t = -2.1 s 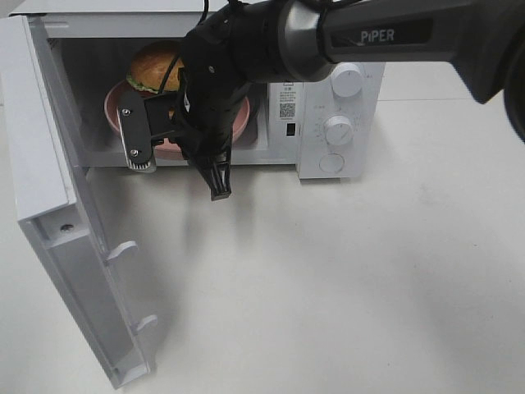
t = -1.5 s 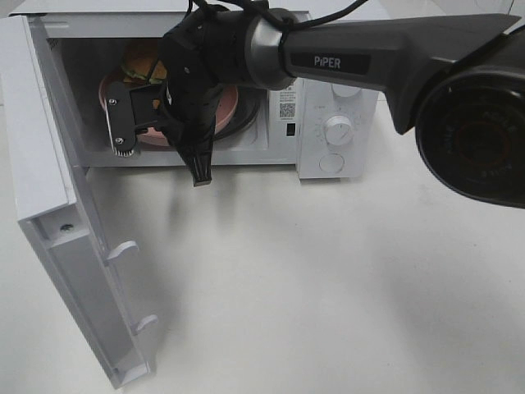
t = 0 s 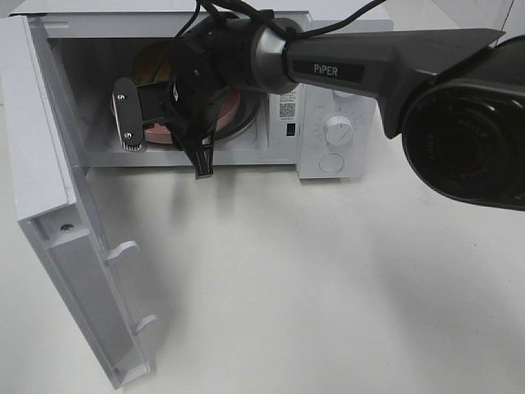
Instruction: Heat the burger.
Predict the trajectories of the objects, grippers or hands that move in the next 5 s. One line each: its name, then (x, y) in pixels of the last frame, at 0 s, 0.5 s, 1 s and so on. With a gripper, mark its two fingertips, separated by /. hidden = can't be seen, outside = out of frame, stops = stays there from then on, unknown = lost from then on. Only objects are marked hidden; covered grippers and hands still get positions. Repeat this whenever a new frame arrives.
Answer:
right gripper: (181, 137)/(180, 127) (187, 151)/(180, 107) (199, 161)/(190, 108) (208, 163)/(199, 108) (231, 176)/(226, 116) (263, 178)/(278, 117) (355, 217)/(395, 150) (433, 263)/(479, 181) outside outside outside

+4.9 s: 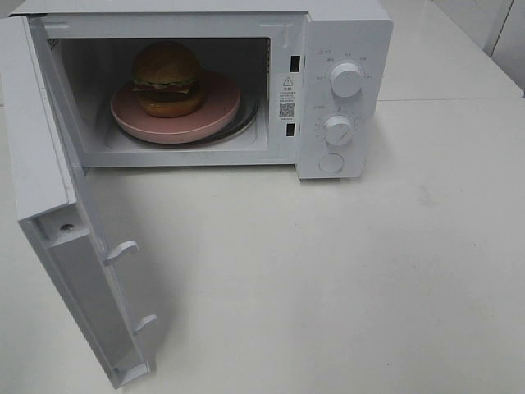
white microwave door: (64, 197) (64, 197) (64, 197) (64, 197) (64, 197) (64, 197) (64, 197) (64, 197) (64, 197) (107, 177) (149, 143)
left gripper: outside outside outside outside outside outside outside outside (23, 148)/(25, 156) (58, 142)/(60, 151) (114, 133)/(116, 142)

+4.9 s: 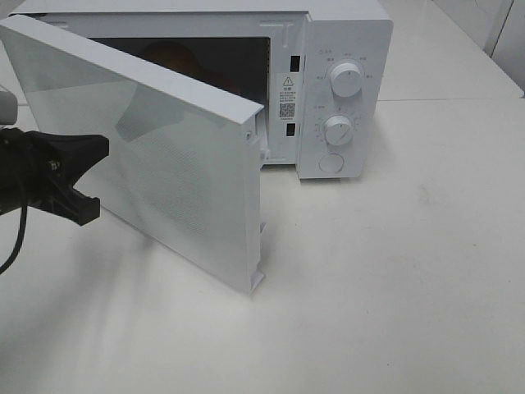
white microwave door: (144, 148) (166, 124) (165, 112) (163, 103) stops
left gripper: (105, 140)/(107, 149) (148, 106)/(150, 114) (196, 90)/(199, 98) (237, 77)/(240, 84) (257, 70)/(260, 77) (251, 144)/(256, 149) (209, 200)/(216, 205) (95, 198)/(102, 203) outside outside outside

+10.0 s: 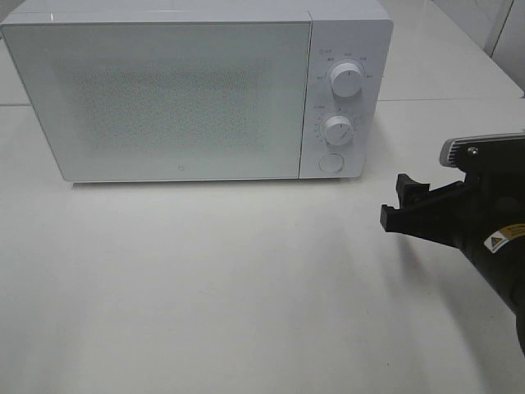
right gripper: (402, 177)/(476, 179) (369, 158)/(441, 160) (337, 141)/(406, 143) (315, 131)/(381, 132) (313, 125)/(375, 126) (310, 119)/(369, 120) (308, 125)/(366, 126) (321, 126)/(354, 127) (323, 125)/(353, 130) (324, 123)/(352, 133) (329, 119)/(346, 139)

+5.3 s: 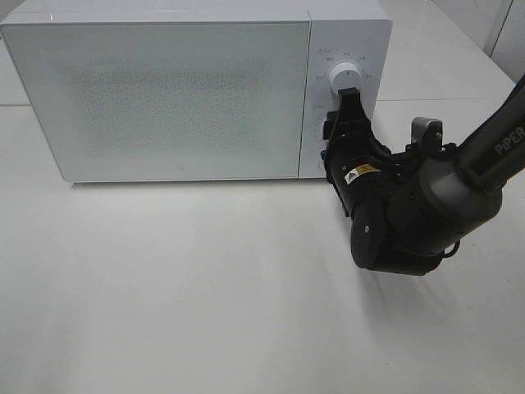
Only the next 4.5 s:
right gripper: (333, 116)/(340, 144) (336, 115)/(338, 144) (337, 115)/(336, 144) (337, 115)/(336, 144) (337, 115)/(335, 144) (331, 109)/(331, 151) (307, 124)/(331, 180) (283, 195)/(332, 211) (339, 223)/(387, 228) outside

